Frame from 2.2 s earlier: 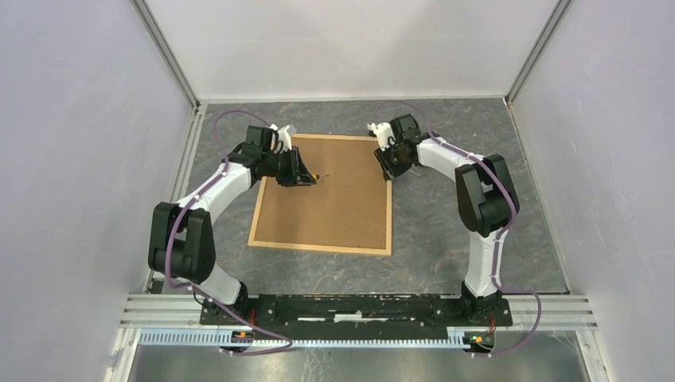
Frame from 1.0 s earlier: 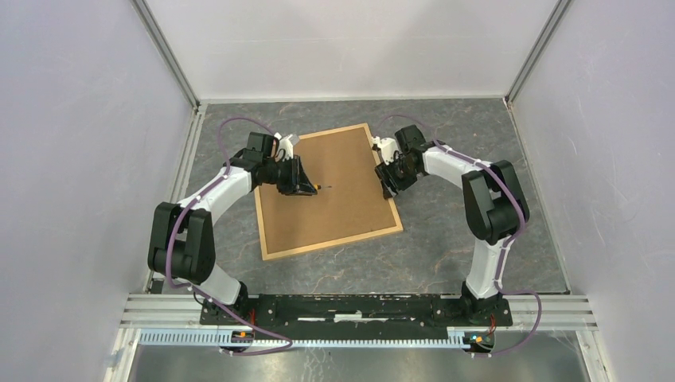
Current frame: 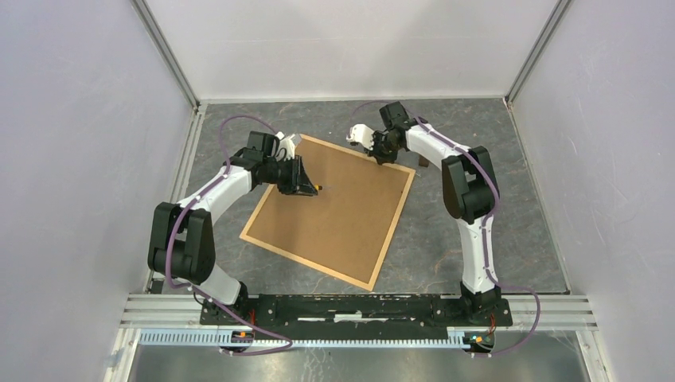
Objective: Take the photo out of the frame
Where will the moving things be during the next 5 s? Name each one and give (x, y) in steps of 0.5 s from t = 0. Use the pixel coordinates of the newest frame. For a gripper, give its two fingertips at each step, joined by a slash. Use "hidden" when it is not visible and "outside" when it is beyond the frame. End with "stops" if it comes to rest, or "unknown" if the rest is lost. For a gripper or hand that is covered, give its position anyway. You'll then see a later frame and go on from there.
wooden picture frame: (332, 205) (329, 206) (328, 207) (328, 207) (320, 221) stops
brown backing board: (332, 205) (329, 206) (328, 207) (328, 207) (320, 221) stops
orange-handled screwdriver: (313, 188) (326, 186) (330, 183) (328, 184) (333, 192) (348, 186) (357, 186) (360, 186) (362, 185) (366, 183) (367, 181)
robot's left gripper: (314, 193)/(317, 193) (327, 195)/(330, 194) (330, 188)/(333, 188) (328, 190)/(331, 190) (332, 197)/(334, 197) (349, 190)/(351, 188) (358, 192)/(361, 190) (360, 193)/(362, 191) (363, 190)/(366, 188) (371, 188)/(374, 186) (374, 187)/(378, 185)
robot's right gripper: (378, 160)/(378, 160) (360, 142)/(366, 127) (395, 189)/(408, 183) (394, 181)/(403, 180) (383, 178)/(385, 178) stops

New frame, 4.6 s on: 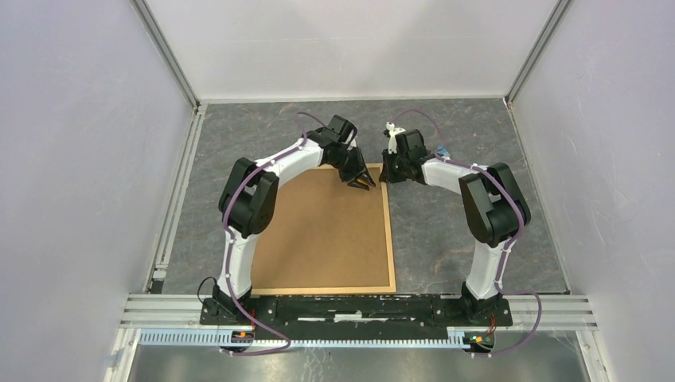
orange-handled screwdriver: (366, 183) (368, 181) (369, 180) (360, 178) (349, 176) (340, 176) (334, 178) (329, 178) stops
robot's left gripper: (372, 188)/(376, 186) (375, 187)/(379, 185) (375, 188)/(380, 187) (373, 188)/(377, 187) (361, 188)/(365, 188) (343, 180)/(346, 179) (335, 182)/(339, 181) (327, 181)/(330, 180) stops
robot's right gripper: (381, 180)/(383, 180) (381, 180)/(383, 180) (380, 180)/(383, 179) (379, 185)/(391, 182) (378, 190)/(391, 187) (382, 201)/(394, 198) (376, 192)/(381, 192) (374, 174)/(382, 173) (367, 180)/(378, 176) stops

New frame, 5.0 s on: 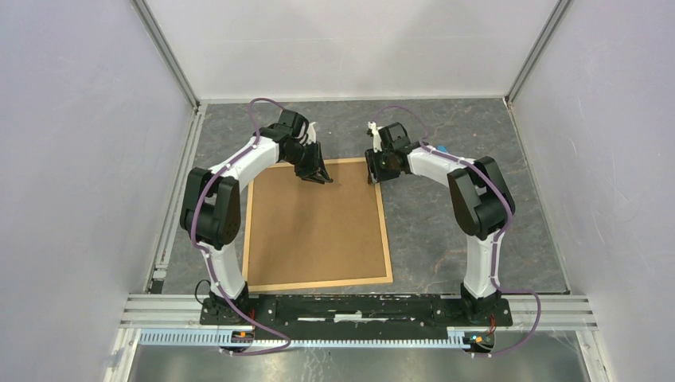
orange-handled screwdriver: (326, 177) (328, 176) (330, 175) (339, 178) (351, 180) (383, 185) (425, 194) (462, 202) stops
robot's left gripper: (326, 181)/(329, 180) (325, 181)/(329, 180) (328, 179)/(331, 178) (337, 182)/(339, 180) (337, 185)/(340, 183) (312, 173)/(333, 175) (301, 170)/(323, 179) (296, 172)/(316, 185) (292, 178)/(308, 195) (318, 145)/(326, 164) (330, 155)/(336, 168)
robot's right gripper: (369, 182)/(379, 179) (377, 180)/(377, 180) (367, 183)/(382, 172) (351, 192)/(354, 177) (347, 188)/(347, 188) (415, 190)/(415, 190) (468, 212)/(468, 212) (467, 214)/(475, 212) (453, 205)/(472, 198) (444, 157)/(469, 146) (427, 158)/(447, 152)

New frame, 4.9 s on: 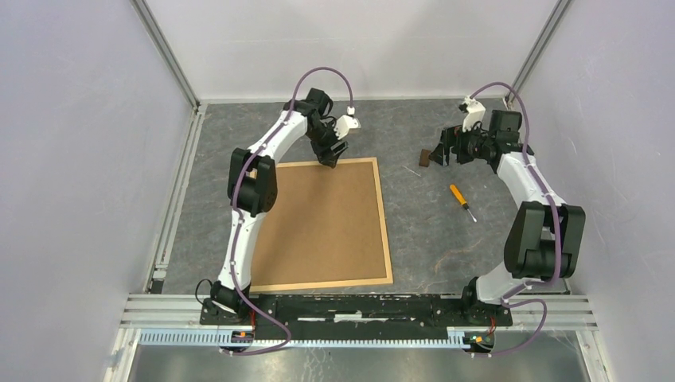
wooden picture frame: (315, 221) (315, 221) (316, 221) (318, 223) (320, 221) (317, 211) (315, 201) (315, 176) (322, 135) (334, 120) (337, 168)
brown backing board: (315, 221) (315, 221) (316, 221) (318, 223) (320, 221) (317, 211) (315, 201) (315, 176) (322, 136) (332, 106) hidden
robot's left gripper: (330, 152)/(335, 167) (333, 161)/(335, 165) (334, 161)/(336, 165) (339, 165)/(339, 165) (341, 158)/(341, 158) (338, 154)/(338, 154) (319, 122)/(335, 140) (259, 88)/(286, 92) (209, 79)/(237, 73) (196, 90)/(223, 81) (204, 106)/(230, 96)
robot's right gripper: (429, 156)/(450, 150) (399, 184)/(415, 178) (388, 190)/(403, 185) (382, 188)/(395, 184) (373, 196)/(381, 194) (368, 209)/(369, 210) (367, 196)/(368, 197) (370, 152)/(372, 151) (373, 119)/(375, 116) (377, 121)/(380, 116) (367, 193)/(367, 190)

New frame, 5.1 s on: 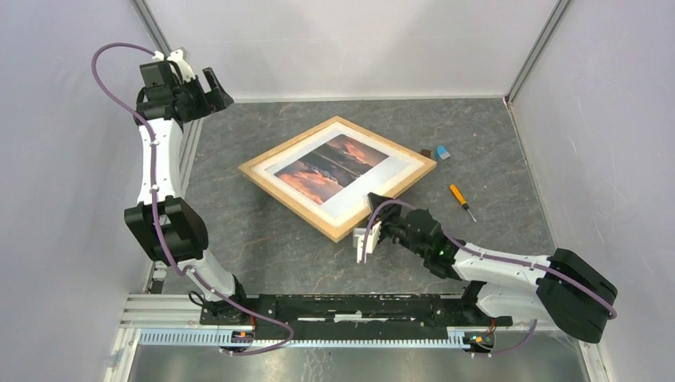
wooden picture frame: (337, 175) (342, 189) (345, 195) (344, 198) (343, 200) (346, 204) (351, 209) (352, 210) (351, 211) stops
sunset landscape photo: (333, 171) (339, 184) (341, 190) (339, 193) (340, 196) (343, 201) (349, 205) (350, 207) (349, 208) stops
robot's left gripper: (206, 110)/(231, 100) (217, 136)/(241, 126) (254, 161)/(274, 158) (276, 165)/(294, 166) (282, 168)/(297, 170) (279, 167)/(294, 171) (279, 165)/(297, 170) (292, 165)/(312, 173) (292, 165)/(311, 172) (299, 161)/(314, 168) (292, 183)/(297, 186)
robot's right gripper: (367, 198)/(368, 194) (370, 216)/(370, 212) (371, 225)/(371, 222) (367, 229)/(367, 226) (369, 233)/(367, 228) (379, 244)/(369, 227) (392, 253)/(381, 234) (395, 261)/(376, 241) (403, 263)/(389, 236) (413, 226)/(432, 210) (407, 219)/(424, 213)

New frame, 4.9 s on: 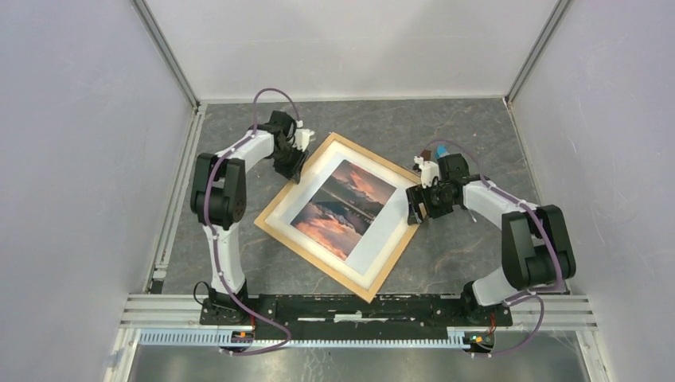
wooden picture frame: (347, 212) (340, 206) (342, 203) (343, 202) (343, 202) (343, 202) (344, 203) (346, 201) (344, 192) (344, 186) (342, 179)
robot's left gripper: (295, 180)/(300, 182) (276, 206)/(282, 207) (276, 205)/(289, 204) (276, 208)/(288, 208) (271, 210)/(285, 209) (276, 213)/(282, 213) (277, 210)/(283, 210) (279, 209)/(285, 209) (278, 200)/(284, 200) (278, 194)/(285, 194) (278, 187)/(284, 186)
robot's right gripper: (408, 222)/(426, 215) (396, 179)/(405, 175) (393, 191)/(410, 179) (401, 201)/(416, 192) (401, 201)/(414, 194) (401, 201)/(408, 198) (405, 204)/(410, 203) (407, 202)/(412, 200) (405, 193)/(410, 191) (402, 187)/(408, 185) (401, 177)/(406, 176)

